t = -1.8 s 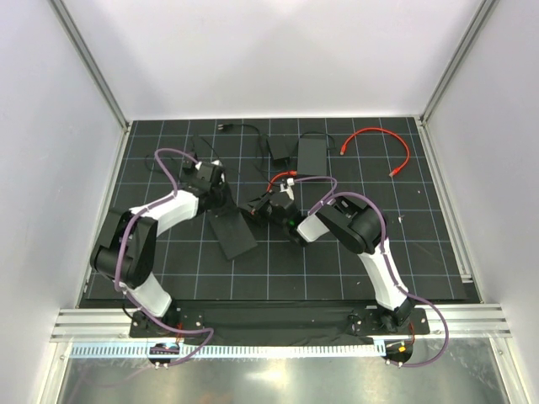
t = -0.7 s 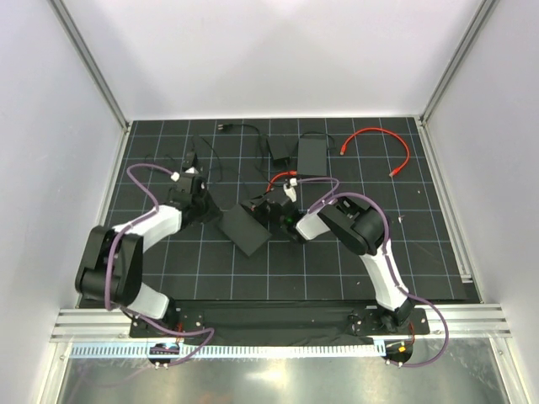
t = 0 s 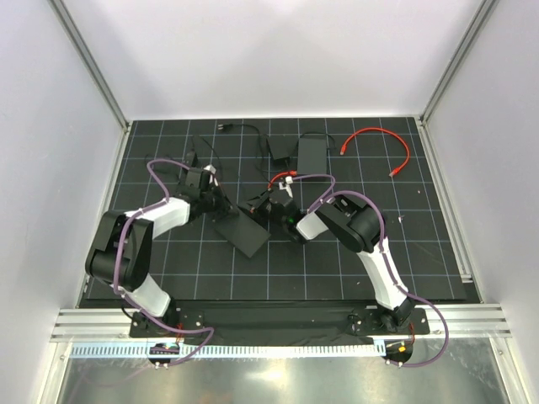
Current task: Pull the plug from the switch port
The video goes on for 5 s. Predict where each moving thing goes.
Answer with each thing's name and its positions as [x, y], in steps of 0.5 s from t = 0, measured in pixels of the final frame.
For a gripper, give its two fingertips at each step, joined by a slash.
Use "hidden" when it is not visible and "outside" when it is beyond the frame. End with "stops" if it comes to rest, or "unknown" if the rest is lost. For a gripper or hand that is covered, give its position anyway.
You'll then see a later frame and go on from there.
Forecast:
larger flat black network switch: [242, 231] [242, 226] [244, 223] [246, 219] [250, 214] [251, 213] [248, 217] stops
left gripper: [238, 212]/[221, 221] [238, 200]/[223, 210] [240, 198]/[225, 209] [243, 197]/[227, 208] [246, 196]/[229, 207] [247, 196]/[230, 206] [238, 210]/[224, 220] [228, 202]/[210, 219] [220, 179]/[199, 204] [209, 173]/[192, 187] [191, 147]/[176, 159]
right gripper: [238, 205]/[247, 214] [241, 198]/[248, 207] [243, 195]/[250, 204] [246, 193]/[253, 201] [249, 189]/[256, 197] [249, 172]/[254, 180] [237, 167]/[242, 173] [231, 176]/[235, 184] [229, 188]/[233, 199] [222, 195]/[228, 205] [235, 183]/[239, 193]

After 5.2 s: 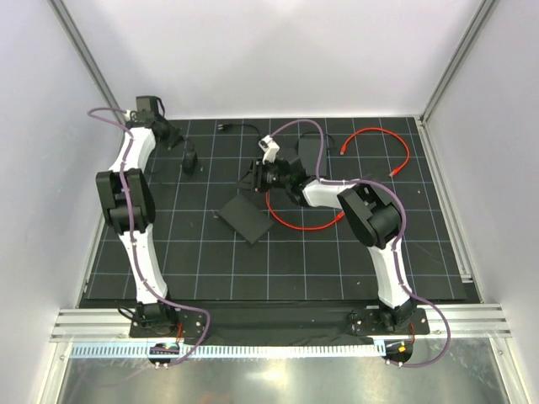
larger flat black network switch: [246, 219] [246, 219] [246, 219] [246, 219] [246, 218] [238, 217] [221, 219] [222, 219] [222, 219] [220, 218] [209, 220]
left gripper: [184, 137]/[171, 149] [192, 148]/[172, 161] [200, 175]/[179, 194] [221, 208]/[202, 226] [233, 214]/[215, 232] [228, 204]/[209, 222] [211, 188]/[187, 208] [204, 218]/[179, 245] [210, 227]/[192, 252] [207, 225]/[191, 248] [193, 216]/[180, 239]
right gripper: [239, 179]/[243, 189] [241, 181]/[246, 191] [244, 182]/[248, 192] [247, 190]/[251, 200] [251, 198]/[253, 208] [247, 204]/[245, 214] [229, 210]/[227, 223] [235, 191]/[241, 200] [239, 197]/[243, 207] [240, 201]/[241, 210] [233, 209]/[233, 220]

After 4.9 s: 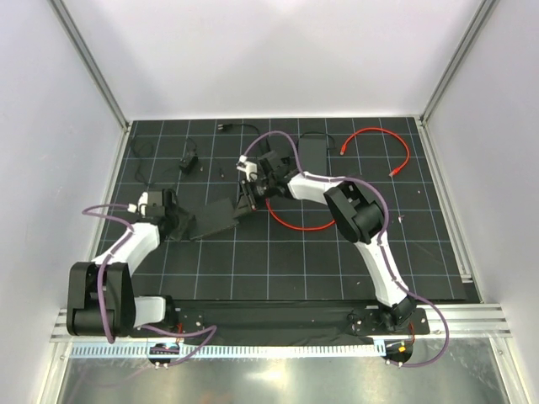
larger flat black network switch: [211, 220] [199, 224] stops
left gripper: [195, 217]/[182, 240] [184, 205]/[170, 227] [186, 180]/[167, 202] [222, 155]/[205, 173] [254, 154]/[239, 168] [264, 165]/[247, 178] stops
right gripper: [235, 207]/[234, 218] [225, 217]/[227, 228] [229, 203]/[237, 212] [266, 165]/[273, 175] [283, 157]/[290, 166] [281, 162]/[288, 170] [260, 159]/[268, 168] [272, 162]/[281, 171] [281, 161]/[290, 169] [282, 162]/[290, 170] [271, 162]/[278, 170]

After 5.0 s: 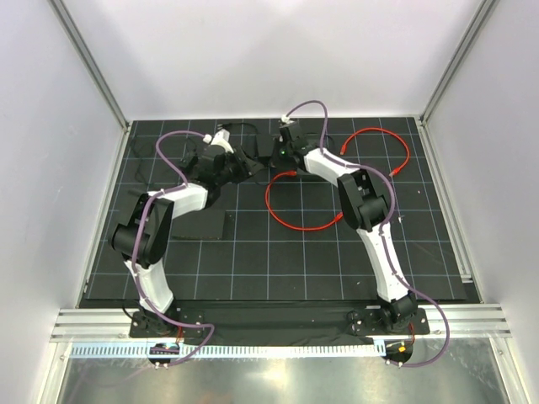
smaller black network switch: [312, 157] [312, 157] [312, 157] [312, 157] [312, 157] [312, 165] stops
red ethernet cable: [302, 204] [302, 204] [302, 204] [302, 204] [302, 204] [310, 216] [317, 220] stops
black power brick with cord: [266, 147] [252, 148] stops
left gripper: [264, 167]/[247, 179] [261, 167]/[244, 179] [263, 167]/[246, 180] [264, 168]/[248, 181] [269, 166]/[254, 177] [274, 164]/[258, 174] [282, 164]/[276, 174] [292, 168]/[293, 178] [298, 172]/[302, 182] [300, 175]/[303, 185] [302, 178]/[301, 187]
right gripper: [270, 162]/[278, 170] [256, 157]/[265, 167] [268, 157]/[276, 165] [280, 157]/[289, 164] [282, 164]/[291, 171] [284, 175]/[293, 182] [301, 171]/[310, 178] [315, 170]/[322, 179] stops

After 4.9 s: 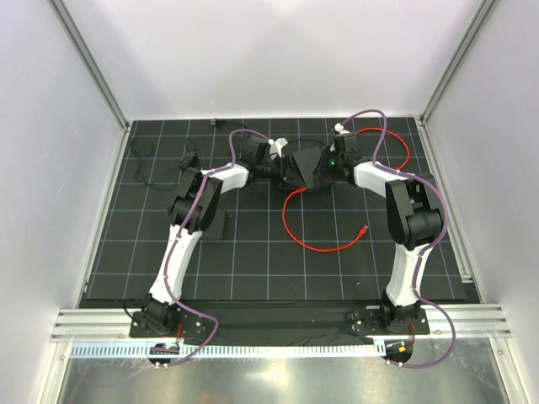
right gripper: [313, 173]/[319, 183] [312, 172]/[319, 182] [312, 172]/[319, 182] [313, 172]/[319, 182] [313, 172]/[319, 182] [313, 172]/[319, 182] [313, 171]/[319, 181] [313, 171]/[319, 181] [330, 168]/[340, 177] [329, 172]/[336, 179] [326, 173]/[332, 181]

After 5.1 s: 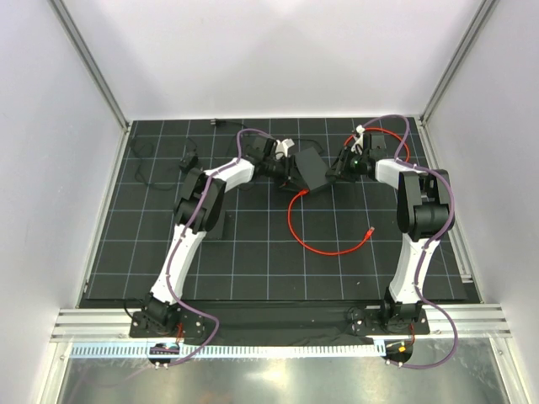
left gripper: [306, 185]/[299, 191] [307, 185]/[300, 191] [309, 186]/[303, 190] [309, 186]/[303, 190] [309, 185]/[303, 190] [309, 184]/[303, 189] [307, 186]/[301, 190] [300, 189]/[293, 195] [293, 187]/[287, 196] [288, 178]/[284, 189] [282, 174]/[278, 185]
right gripper: [326, 173]/[332, 181] [326, 173]/[333, 181] [326, 174]/[334, 181] [316, 183]/[325, 188] [311, 186]/[319, 191] [311, 188]/[319, 193] [315, 186]/[323, 190] [318, 178]/[327, 184] [308, 186]/[318, 192] [298, 216]/[311, 220] [288, 218]/[302, 218]

